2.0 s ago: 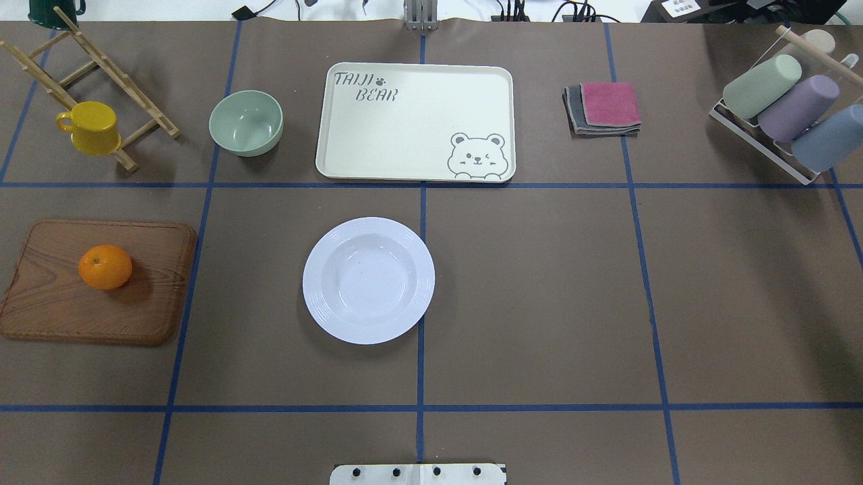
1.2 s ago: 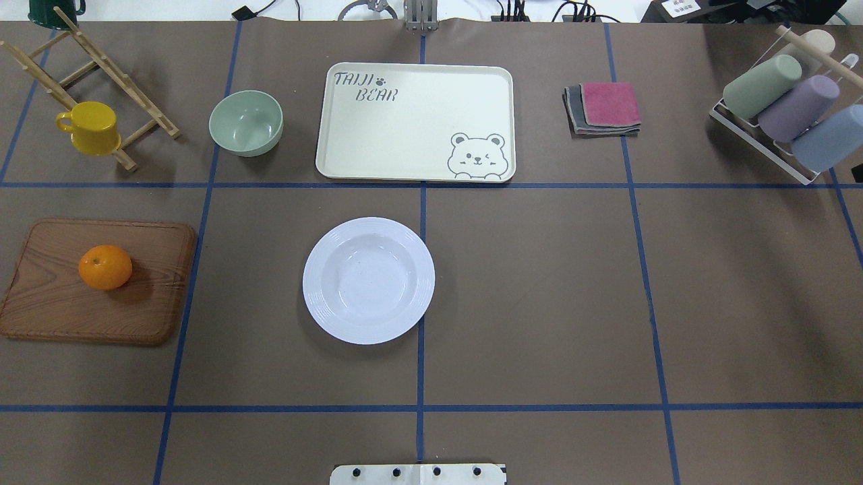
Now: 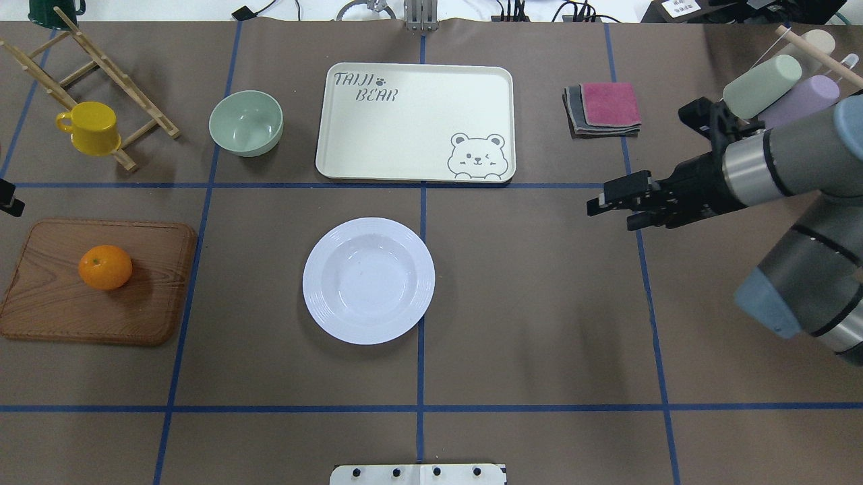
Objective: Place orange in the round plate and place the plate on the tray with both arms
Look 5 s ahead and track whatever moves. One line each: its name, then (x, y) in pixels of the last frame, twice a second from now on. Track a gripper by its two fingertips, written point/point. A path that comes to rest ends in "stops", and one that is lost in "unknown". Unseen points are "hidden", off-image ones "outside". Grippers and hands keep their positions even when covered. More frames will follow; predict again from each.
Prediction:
orange: (105, 267) (105, 267) (105, 267) (105, 267) (105, 267) (107, 268) (119, 261) (190, 245) (291, 254) (340, 272) (356, 284)
robot's left gripper: outside/(16, 209) (21, 221)/(77, 221) (58, 232)/(109, 230) (69, 246)/(119, 241) (79, 257)/(129, 251) (83, 264)/(130, 258) (97, 259)/(137, 254) (165, 235)/(206, 226) (271, 253)/(312, 243) (318, 270)/(359, 260) (332, 280)/(374, 271)
robot's right gripper: (591, 210)/(629, 224) (529, 232)/(563, 249) (506, 246)/(541, 262) (497, 256)/(533, 271) (494, 260)/(530, 275) (494, 261)/(530, 275) (487, 261)/(523, 275) (447, 252)/(483, 266) (430, 246)/(462, 260) (420, 250)/(452, 263) (415, 258)/(447, 270)

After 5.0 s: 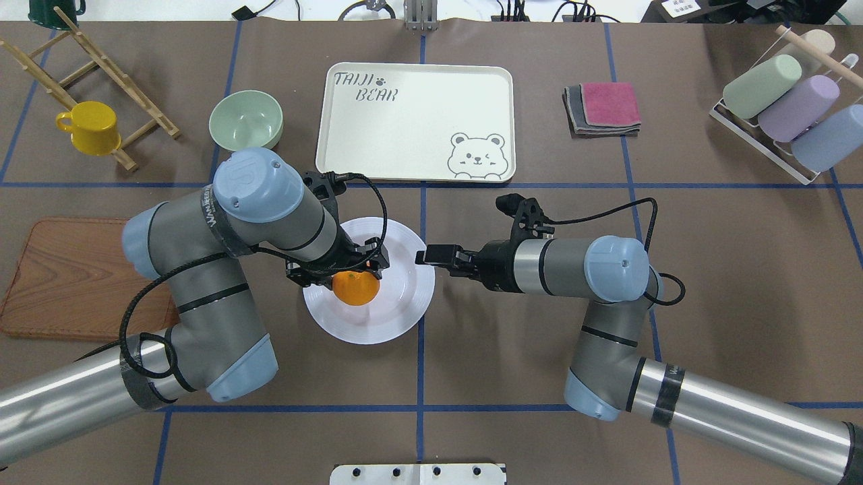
orange: (356, 284) (351, 283) (347, 282) (341, 281) (324, 270) (315, 249) (344, 169) (382, 113) (400, 109) (406, 113) (408, 117)
white round plate: (368, 280) (363, 280) (358, 279) (353, 278) (342, 267) (337, 248) (365, 173) (400, 120) (415, 116) (419, 121) (420, 124)
robot's left gripper: (332, 280)/(374, 271) (324, 272)/(374, 261) (293, 254)/(343, 241) (276, 237)/(326, 224) (259, 223)/(309, 209) (209, 206)/(260, 197) (134, 178)/(185, 180) (95, 164)/(146, 171) (89, 164)/(140, 172) stops
robot's right gripper: (415, 258)/(447, 270) (406, 266)/(438, 277) (392, 272)/(423, 282) (389, 272)/(403, 277) (386, 265)/(389, 266) (380, 248)/(382, 249) (402, 182)/(403, 184) (429, 136)/(429, 138) (439, 138)/(439, 140) (434, 137)/(444, 154) (446, 152)/(489, 171)

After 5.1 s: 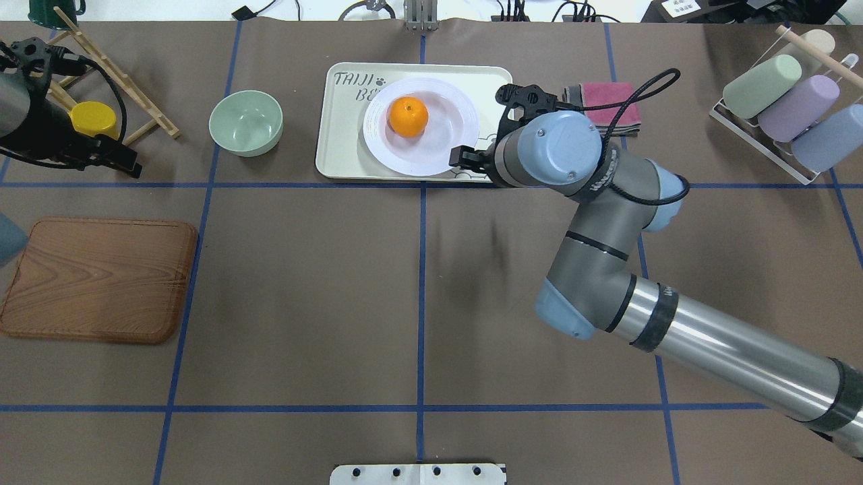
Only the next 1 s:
robot's left gripper: (82, 163)/(133, 171) (19, 163)/(70, 177) outside
robot's right gripper: (464, 162)/(511, 173) (591, 120)/(643, 115) (745, 87)/(804, 76)

